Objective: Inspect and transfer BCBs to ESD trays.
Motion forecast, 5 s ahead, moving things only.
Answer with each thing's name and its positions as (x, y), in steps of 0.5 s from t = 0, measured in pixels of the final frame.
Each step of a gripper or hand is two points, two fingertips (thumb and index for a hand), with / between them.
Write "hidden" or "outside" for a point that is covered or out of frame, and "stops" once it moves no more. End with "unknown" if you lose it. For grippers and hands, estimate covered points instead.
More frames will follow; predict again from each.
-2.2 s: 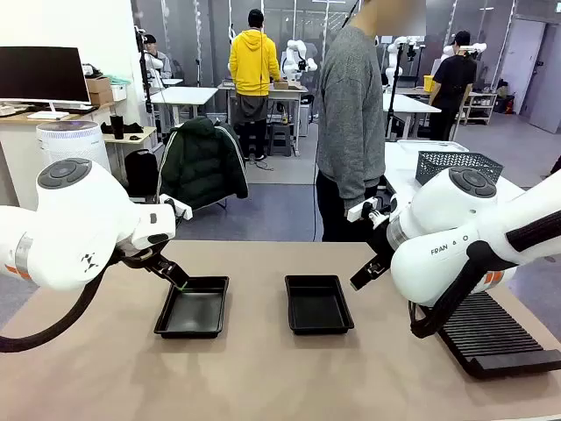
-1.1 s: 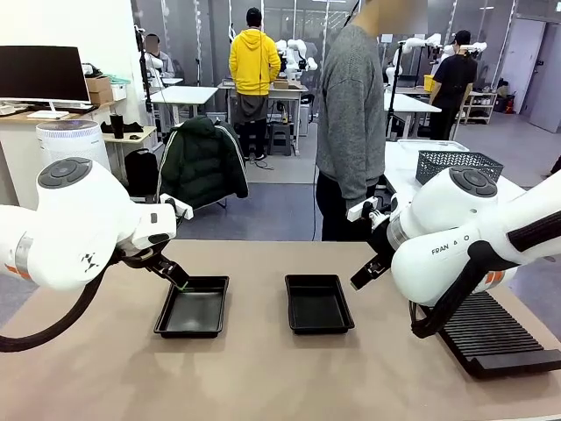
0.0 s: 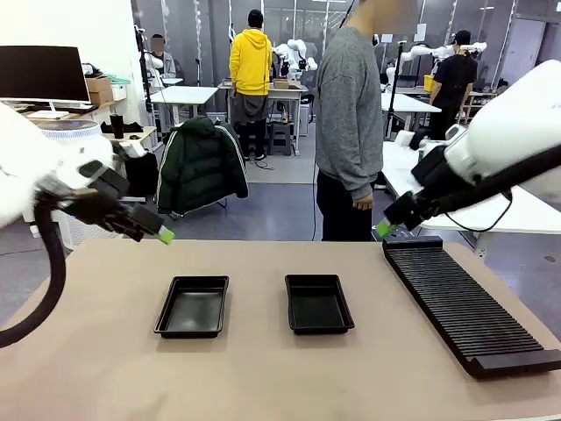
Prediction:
green circuit board: hidden hidden hidden hidden hidden hidden (458, 153) (442, 127) (427, 126) (428, 124) (423, 119)
hand on the left: (372, 204)/(367, 210) (416, 164)/(412, 171) (455, 148)/(453, 155) (462, 166)/(465, 171) (460, 174)/(464, 179) (464, 169)/(470, 171) (462, 147)/(467, 149) (445, 119)/(447, 127) (432, 119)/(435, 125) (438, 116)/(442, 123) (415, 121)/(423, 132)
hand on the right: outside outside outside outside outside outside outside (443, 112)/(451, 113) outside (435, 108)/(444, 107) (429, 110)/(441, 103)
robot's left gripper: (171, 243)/(144, 239) (141, 204)/(125, 218) (114, 179)/(123, 212) (112, 194)/(122, 231) (102, 191)/(113, 229) (80, 195)/(93, 232) (72, 194)/(86, 231) stops
robot's right gripper: (406, 228)/(379, 233) (431, 219)/(413, 203) (460, 219)/(461, 186) (465, 236)/(474, 198) (464, 240)/(472, 202) (480, 240)/(489, 200) (483, 236)/(493, 196) stops

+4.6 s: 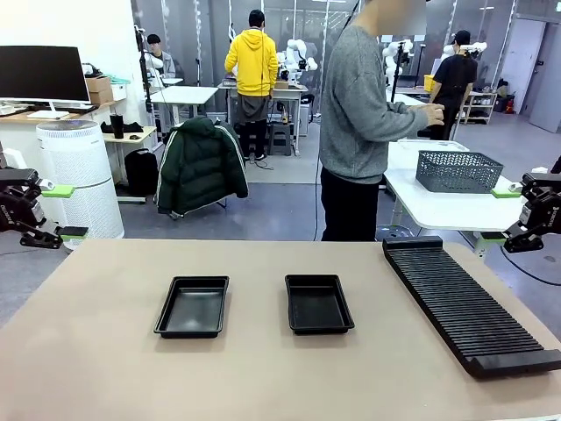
hand on the left: (439, 116)/(444, 123) (409, 122)/(417, 134) (421, 112)/(429, 124) (427, 111)/(434, 122) (430, 116)/(434, 127) (431, 118)/(435, 128) (433, 118)/(438, 125) (436, 119)/(442, 124) (429, 123)/(437, 131) (420, 123)/(429, 134) (419, 118)/(427, 126)
hand on the right: (435, 108)/(444, 107) (428, 111)/(440, 103) (420, 111)/(431, 105) (414, 113)/(422, 110) (410, 117)/(415, 116) outside outside outside outside (427, 116)/(439, 110) (424, 113)/(435, 110)

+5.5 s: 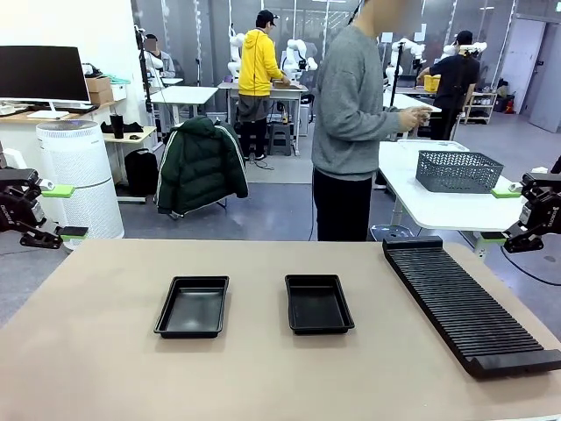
green circuit board: (418, 117) (399, 141) (386, 165) (405, 198) (451, 262) (459, 288) (462, 291) stops
hand on the left: (419, 112)/(426, 118) (392, 138)/(397, 143) (372, 163)/(377, 166) (392, 192)/(400, 192) (446, 246)/(457, 250) (458, 274)/(468, 277) (462, 278)/(473, 282) (464, 278)/(476, 282) (411, 223)/(421, 224) (378, 200)/(387, 199) (381, 190)/(389, 189)
hand on the right: (421, 111)/(431, 110) (396, 133)/(410, 134) (378, 155)/(394, 157) (389, 172)/(397, 173) (396, 180)/(402, 183) (397, 182)/(401, 186) (397, 182)/(402, 185) (394, 183)/(399, 188) outside outside outside
robot's right gripper: (482, 237)/(493, 196) (482, 237)/(493, 196) (482, 237)/(493, 196) (482, 237)/(493, 196) (482, 237)/(493, 196) (482, 237)/(493, 196) (482, 237)/(493, 196) (482, 237)/(493, 196) (482, 237)/(493, 196) (483, 236)/(493, 196) (499, 220)/(501, 184)

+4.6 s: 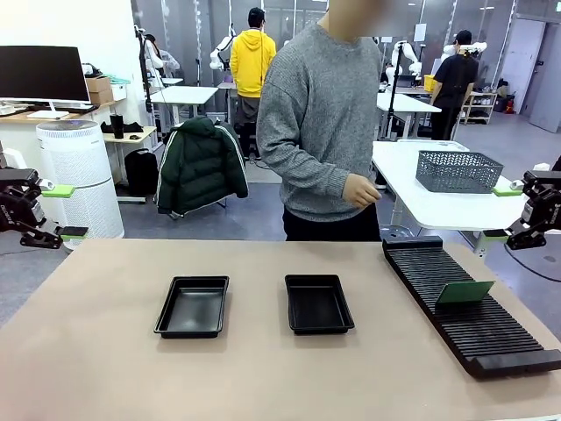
hand on the left: (373, 197)/(381, 196) (383, 189)/(391, 187) (399, 172)/(406, 170) (419, 148)/(423, 149) (435, 136)/(437, 139) (447, 145)/(451, 149) (461, 161)/(467, 163) (460, 170)/(465, 174) (459, 172)/(465, 176) (463, 167)/(471, 169) (464, 149)/(473, 144)
robot's right gripper: (484, 235)/(494, 195) (502, 217)/(502, 182) (516, 210)/(511, 193) (512, 203)/(515, 210) (508, 210)/(533, 229) (503, 208)/(539, 231) (503, 209)/(538, 232) (488, 220)/(519, 244) (472, 237)/(502, 262) (465, 251)/(493, 278) (460, 260)/(486, 288)

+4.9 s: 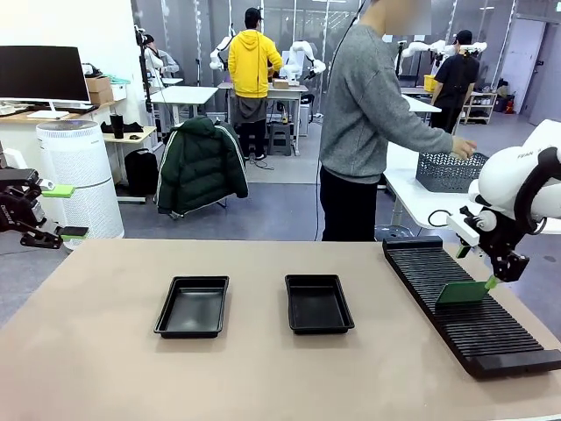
green circuit board: (462, 159) (449, 137) (442, 128) (440, 125) (438, 124) (437, 122) (441, 118) (439, 118) (439, 118) (443, 121) (445, 124)
hand on the left: (467, 153)/(477, 146) (453, 131)/(459, 134) (445, 122)/(450, 129) (441, 123)/(449, 129) (438, 131)/(447, 135) (435, 128)/(446, 135) (435, 117)/(448, 126) (441, 113)/(446, 124) (445, 115)/(445, 125) (447, 123)/(446, 129) (451, 126)/(450, 132)
hand on the right: outside (440, 114)/(451, 116) (438, 115)/(449, 116) (438, 116)/(448, 112) (437, 117)/(449, 110) (435, 117)/(448, 110) (433, 114)/(445, 111) (427, 118)/(435, 117) (420, 120)/(426, 123) (414, 121)/(419, 127) (413, 119)/(419, 124)
robot's right gripper: (461, 258)/(488, 286) (457, 268)/(483, 296) (458, 271)/(479, 298) (460, 276)/(477, 300) (460, 279)/(475, 299) (461, 281)/(473, 298) (462, 284)/(471, 298) (463, 286)/(469, 296) (464, 288)/(468, 293) stops

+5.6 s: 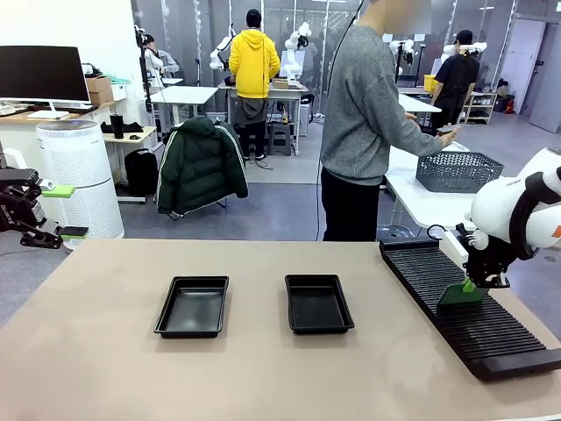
green circuit board: (465, 294) (465, 291) (466, 288) (484, 263) (502, 229) (515, 203) (522, 195) (521, 195) (517, 196) (513, 197) (509, 198)
green circuit board: (448, 128) (457, 137) (461, 134) (455, 133) (451, 132) (451, 132) (450, 131) (449, 128) (445, 127) (441, 126) (437, 125)
hand on the left: (457, 130)/(455, 135) (465, 135)/(470, 135) (470, 132)/(476, 132) (465, 128)/(472, 129) (459, 126)/(466, 126) (457, 128)/(465, 131) (445, 136)/(450, 140) (440, 133)/(446, 139) (439, 131)/(444, 135) (438, 128)/(441, 132) (437, 125)/(439, 129)
hand on the right: (412, 118)/(418, 119) outside (433, 109)/(441, 111) (434, 109)/(441, 111) (443, 115)/(452, 115) (448, 118)/(459, 116) (450, 123)/(460, 116) (447, 121)/(459, 114) outside outside outside
robot's right gripper: (465, 289)/(466, 289) (466, 287)/(466, 288) (465, 282)/(466, 282) (482, 261)/(482, 261) (502, 219)/(502, 220) (513, 196)/(514, 197) (520, 188)/(521, 188) (519, 188)/(520, 188) (519, 188)/(520, 188) (516, 187)/(517, 187) (504, 192)/(504, 192)

